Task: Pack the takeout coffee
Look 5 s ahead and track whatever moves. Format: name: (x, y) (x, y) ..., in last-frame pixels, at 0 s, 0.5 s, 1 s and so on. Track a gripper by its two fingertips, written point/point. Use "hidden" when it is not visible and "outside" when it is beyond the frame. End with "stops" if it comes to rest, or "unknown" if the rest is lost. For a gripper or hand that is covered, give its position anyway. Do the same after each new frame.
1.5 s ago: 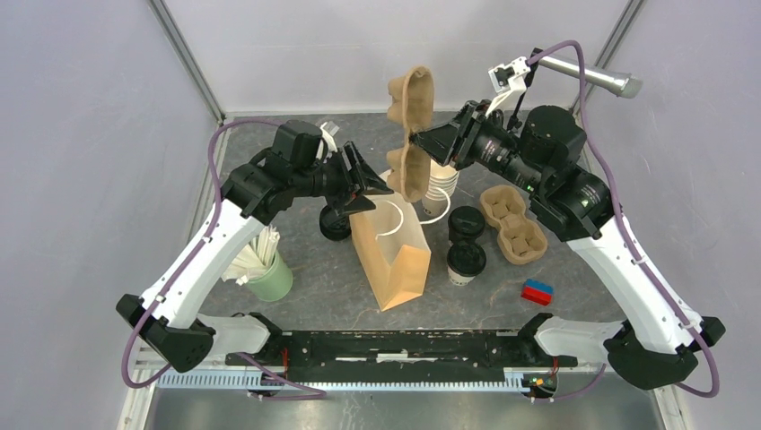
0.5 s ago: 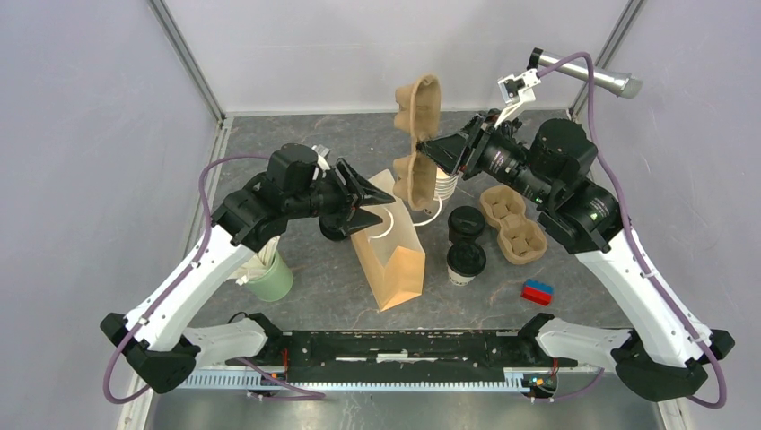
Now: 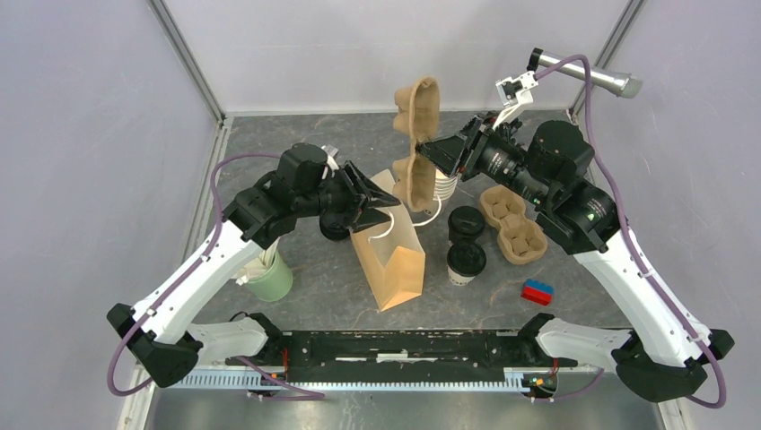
brown pulp cup carrier: (419, 145) (408, 155) (398, 164) (401, 169) (407, 179) (391, 180) (377, 189) (370, 208) (362, 221) (358, 226) (363, 217)
brown paper bag with white handles: (389, 242) (386, 243) (383, 243) (378, 244) (375, 249) (369, 251) (365, 253) (357, 255) (340, 256) (338, 261) (345, 257)
robot's left gripper: (390, 215)/(399, 202) (391, 213)/(391, 213) (387, 214)/(387, 214) (374, 210)/(374, 210) (364, 208)/(364, 208) (370, 202)/(370, 202) (372, 196)/(372, 196) (370, 202)/(370, 202) (365, 205)/(365, 205) stops
robot's right gripper: (420, 144)/(427, 142) (410, 146)/(416, 145) (397, 162)/(403, 163) (401, 168)/(409, 170) (406, 178)/(415, 179) (385, 177)/(394, 177) (377, 178)/(386, 179) (374, 203)/(383, 203) (367, 217)/(377, 214) (355, 226)/(366, 222) (367, 208)/(384, 201)

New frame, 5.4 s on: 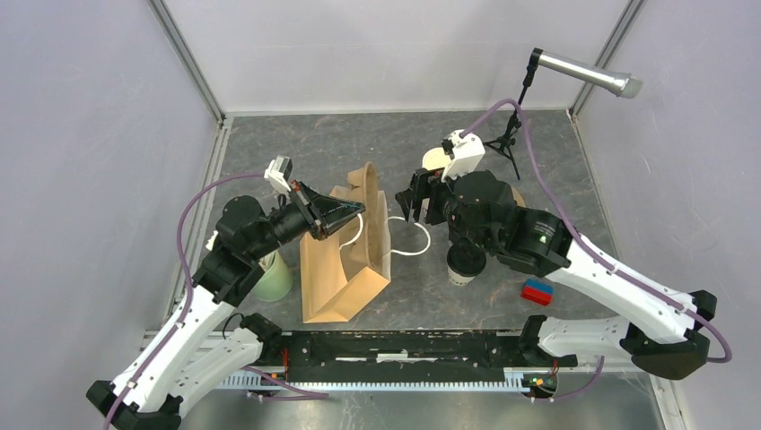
brown pulp cup carrier: (367, 216) (370, 217) (369, 217) (371, 214) (383, 204) (386, 204) (385, 210) stops
brown paper bag with white handles: (345, 257) (346, 257) (346, 257) (350, 254) (374, 244) (385, 242) (389, 245) stops
robot's left gripper: (364, 205)/(364, 205) (364, 203)/(364, 203) (364, 203)/(364, 203) (365, 203)/(365, 203) (361, 208)/(363, 202) (339, 195)/(346, 189) (339, 200)/(347, 193) (335, 202)/(344, 195) (343, 199)/(351, 191) (346, 205)/(354, 197) (349, 204)/(354, 198)
robot's right gripper: (397, 193)/(427, 186) (386, 214)/(412, 207) (385, 220)/(399, 214) (392, 212)/(392, 212) (410, 197)/(410, 197) (415, 197)/(415, 197) (407, 198)/(408, 196) (401, 180)/(415, 164) (382, 185)/(400, 171) (376, 197)/(394, 181) (384, 190)/(399, 179)

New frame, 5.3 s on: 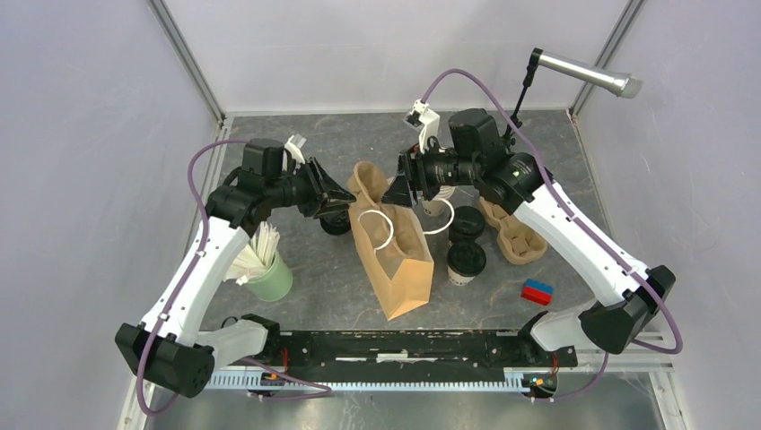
brown pulp cup carrier: (386, 214) (386, 215) (384, 216) (383, 217) (384, 217) (384, 217) (383, 217) (387, 212) (397, 201) (400, 214) (406, 224)
brown paper bag with white handles: (391, 249) (392, 250) (391, 251) (390, 251) (391, 251) (391, 251) (391, 251) (393, 251) (399, 251) (403, 253) (404, 258)
robot's right gripper: (382, 198)/(396, 187) (381, 207)/(394, 199) (379, 212)/(389, 204) (380, 210)/(393, 200) (380, 210)/(391, 202) (380, 215)/(392, 208) (379, 217)/(387, 212) (383, 207)/(389, 204) (392, 199)/(400, 196) (393, 216)/(401, 210) (404, 229)/(412, 223)

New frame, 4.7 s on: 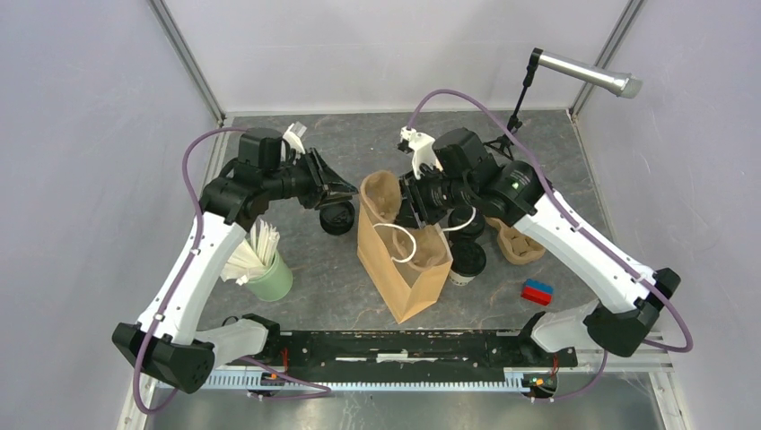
brown pulp cup carrier: (402, 220) (409, 228) (413, 229) (421, 231) (424, 232) (424, 232) (424, 235) (423, 238) (424, 241) stops
brown paper bag with white handles: (403, 257) (405, 259) (405, 261) (408, 261) (412, 259) (414, 262) (415, 263) stops
robot's left gripper: (352, 195)/(357, 191) (356, 196)/(364, 189) (366, 202)/(377, 193) (378, 200)/(393, 193) (375, 209)/(389, 205) (368, 208)/(381, 206) (366, 208)/(378, 206) (353, 214)/(367, 211) (350, 212)/(365, 208) (369, 199)/(388, 195) (386, 214)/(405, 213)
robot's right gripper: (396, 222)/(404, 216) (405, 230)/(413, 224) (408, 231)/(415, 225) (412, 236)/(419, 228) (418, 236)/(425, 229) (420, 233)/(427, 226) (419, 236)/(427, 229) (418, 242)/(425, 234) (417, 245)/(423, 237) (418, 251)/(423, 240) (417, 252)/(421, 241)

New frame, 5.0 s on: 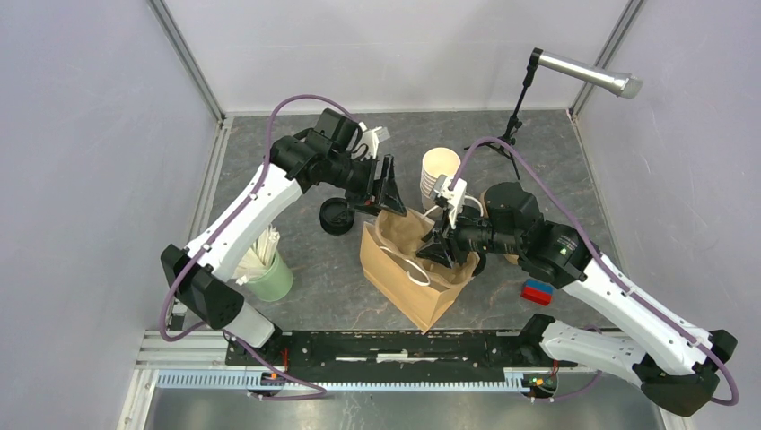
robot's left gripper: (385, 214)/(404, 213) (385, 190)/(405, 188) (371, 219)/(392, 216) (375, 225)/(390, 222) (375, 225)/(387, 222) (372, 221)/(384, 219) (364, 216)/(379, 214) (362, 219)/(382, 216) (367, 223)/(379, 221) (373, 220)/(373, 220) (363, 215)/(363, 215)

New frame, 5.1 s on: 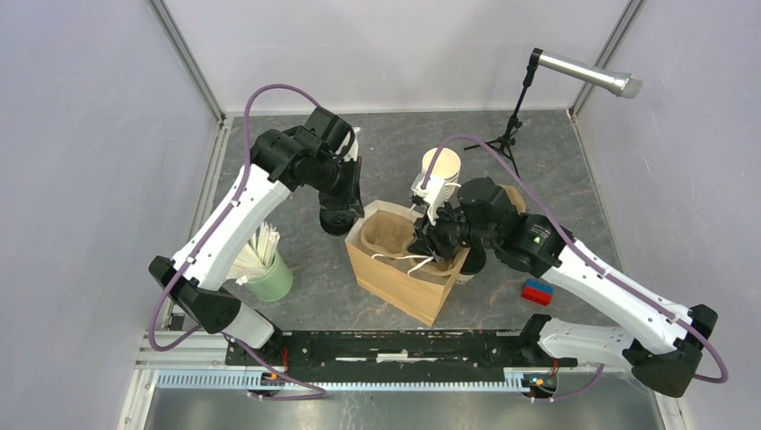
brown pulp cup carrier: (410, 244) (405, 245) (402, 246) (402, 246) (401, 249) (400, 256) (400, 264) (400, 266) (400, 266) (398, 266) (391, 266)
brown paper bag with white handles: (405, 263) (402, 262) (401, 261) (401, 261) (401, 261) (401, 261) (401, 261) (401, 261) (401, 261) (399, 261) (389, 260)
robot's left gripper: (363, 215)/(363, 215) (360, 214)/(365, 214) (353, 191)/(368, 191) (388, 217)/(402, 219) (411, 231)/(425, 237) (408, 252)/(420, 260) (408, 250)/(419, 258) (396, 219)/(413, 229) (348, 206)/(372, 212) (347, 209)/(362, 212) (346, 224)/(346, 224)
robot's right gripper: (408, 246)/(414, 236) (401, 246)/(410, 231) (400, 236)/(410, 221) (410, 226)/(420, 212) (446, 219)/(464, 218) (453, 234)/(469, 240) (450, 236)/(463, 240) (439, 224)/(449, 222) (418, 227)/(436, 223) (430, 238)/(455, 237) (421, 239)/(444, 239)

